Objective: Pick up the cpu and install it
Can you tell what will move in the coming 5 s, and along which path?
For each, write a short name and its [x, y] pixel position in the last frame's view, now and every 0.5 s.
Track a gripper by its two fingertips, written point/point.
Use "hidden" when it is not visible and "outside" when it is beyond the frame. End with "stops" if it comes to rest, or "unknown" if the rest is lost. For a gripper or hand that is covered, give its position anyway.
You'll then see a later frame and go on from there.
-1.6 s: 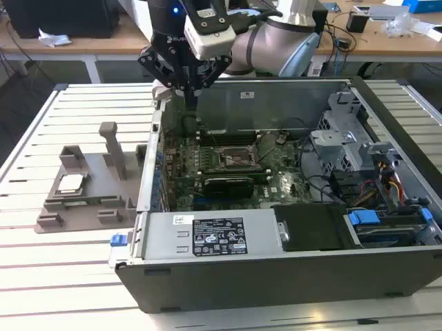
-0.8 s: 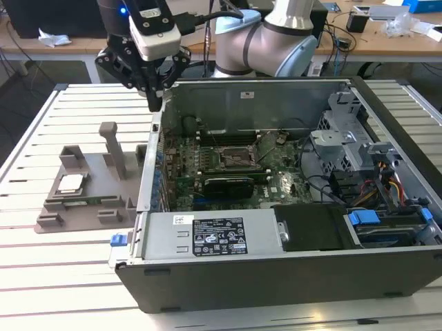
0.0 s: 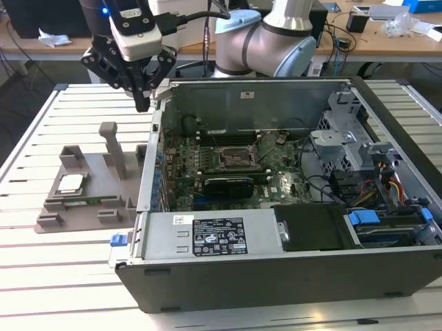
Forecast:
gripper: [145, 110]/[145, 110] [136, 110]/[136, 110] [127, 110]/[126, 110] [121, 110]/[120, 110] [114, 110]/[114, 110] [107, 110]/[107, 110] [101, 110]/[101, 110] [91, 111]/[91, 111] [83, 111]/[83, 111] [67, 111]/[67, 111] [56, 111]/[56, 111]

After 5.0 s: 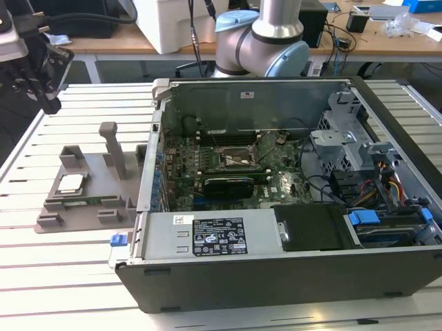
gripper: [56, 111]/[56, 111] [45, 112]/[45, 112] [31, 112]/[30, 112] [27, 112]/[26, 112] [26, 112]/[26, 112] [26, 112]/[26, 112] [26, 112]/[25, 112] [33, 112]/[16, 112] [40, 111]/[7, 110] [40, 113]/[3, 113] [40, 112]/[2, 114]

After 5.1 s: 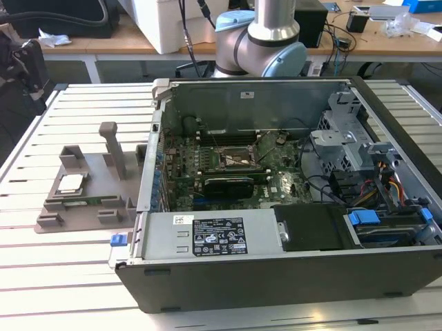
gripper: [40, 112]/[2, 114] [43, 116]/[5, 118] [44, 120]/[7, 121] [45, 122]/[9, 123] [47, 124]/[10, 126] [48, 126]/[12, 128] [49, 128]/[13, 130] [50, 130]/[14, 132] [51, 132]/[15, 134] [52, 134]/[16, 135] [53, 135]/[18, 137]

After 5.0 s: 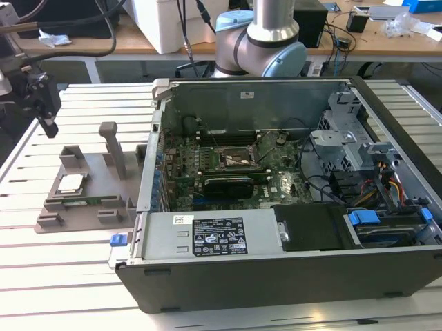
gripper: [53, 135]/[18, 137] [53, 137]/[18, 138] [54, 139]/[20, 140] [55, 140]/[21, 142] [56, 141]/[21, 143] [56, 142]/[22, 144] [57, 143]/[23, 145] [57, 144]/[23, 146] [58, 145]/[24, 147] stops

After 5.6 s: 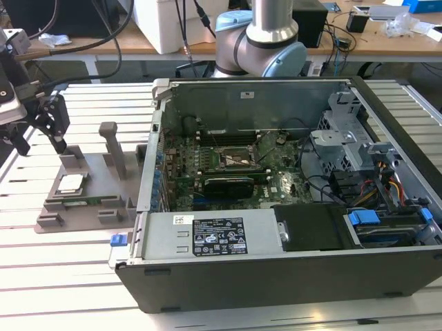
gripper: [61, 151]/[28, 153] [62, 153]/[29, 155] [64, 156]/[31, 157] [64, 158]/[32, 159] [66, 160]/[33, 161] [66, 161]/[35, 163] [67, 163]/[35, 164] [68, 165]/[37, 166] [69, 167]/[38, 169] [72, 172]/[41, 174] [74, 176]/[44, 177]

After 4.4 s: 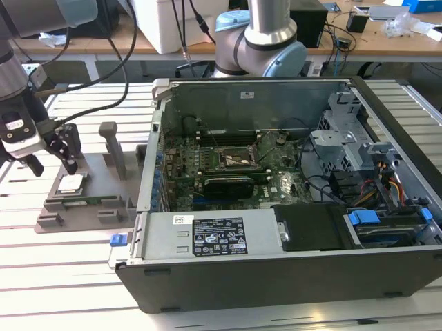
gripper: [71, 171]/[41, 172] [74, 175]/[44, 177] [75, 178]/[46, 180] [77, 181]/[48, 183] [82, 178]/[53, 180] [84, 180]/[55, 182] [84, 182]/[56, 185] stops

